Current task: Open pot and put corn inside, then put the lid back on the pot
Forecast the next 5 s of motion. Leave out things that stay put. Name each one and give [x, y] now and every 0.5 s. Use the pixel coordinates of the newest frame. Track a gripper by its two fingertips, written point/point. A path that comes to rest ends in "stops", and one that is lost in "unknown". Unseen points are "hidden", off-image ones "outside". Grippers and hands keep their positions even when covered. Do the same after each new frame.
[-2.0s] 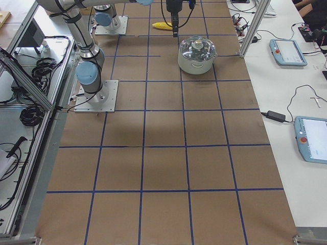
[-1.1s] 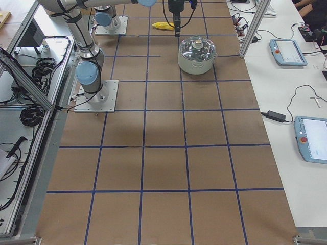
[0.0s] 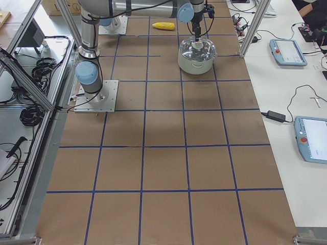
glass pot lid: [197, 48] [197, 48] [197, 48] [197, 48] [197, 48] [201, 45] [204, 41] [200, 38] [187, 35] [174, 32] [168, 34]
robot's left gripper: outside outside outside outside outside outside outside outside/[170, 5] [169, 16]/[168, 21] [168, 24]/[167, 30] [168, 27]/[167, 30]
robot's right gripper: [195, 33]/[197, 42] [200, 36]/[203, 45] [200, 38]/[203, 47] [198, 40]/[201, 48] [198, 41]/[201, 49] [198, 43]/[200, 48] [202, 38]/[204, 43] [208, 31]/[210, 36] [195, 20]/[197, 25] [173, 16]/[175, 21] [170, 29]/[171, 34]

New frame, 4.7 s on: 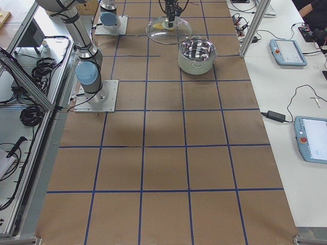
glass pot lid: [169, 31] [168, 36] [168, 41] [168, 41] [168, 41] [168, 41] [168, 41] [168, 42] [168, 42] [176, 44] [184, 46]
yellow corn cob: [163, 26] [168, 23] [173, 21] [186, 22] [199, 24] [201, 31] [201, 39] [199, 49] [196, 58] stops
robot's left gripper: [168, 25]/[167, 31] [169, 26]/[168, 28] [177, 22]/[177, 24] [191, 20]/[191, 22] [203, 25]/[203, 27] [206, 33]/[207, 34] [205, 39]/[205, 41] [203, 33]/[205, 39] [200, 16]/[201, 22] outside/[180, 3] outside
robot's right gripper: [170, 22]/[171, 27] [170, 31]/[171, 37] [170, 33]/[170, 39] [170, 33]/[170, 39] [170, 33]/[170, 39] [170, 33]/[170, 39] [169, 34]/[170, 39] [169, 34]/[170, 40] [169, 34]/[170, 39] [174, 34]/[175, 40] [183, 38]/[185, 43]

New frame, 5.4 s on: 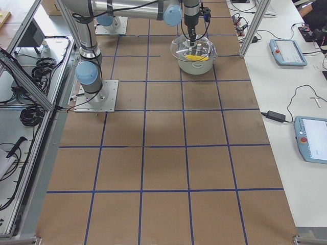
glass pot lid: [191, 48] [193, 47] [195, 47] [196, 48] stops
robot's right gripper: [191, 41]/[192, 46] [195, 39]/[196, 44] [195, 40]/[196, 45] [196, 41]/[198, 46] [196, 43]/[198, 47] [197, 42]/[199, 47] [200, 41]/[201, 46] [201, 41]/[203, 45] [200, 42]/[202, 47] stops

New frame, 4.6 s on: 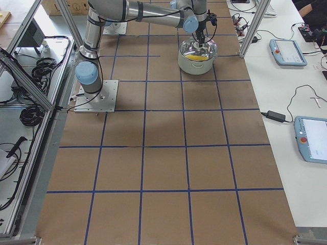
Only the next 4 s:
robot's right gripper: [199, 43]/[201, 48] [199, 43]/[201, 47] [199, 43]/[201, 48] [198, 41]/[202, 49] [202, 39]/[205, 48] [198, 35]/[200, 45] [177, 28]/[177, 38] [168, 27]/[169, 37] [168, 27]/[168, 37]

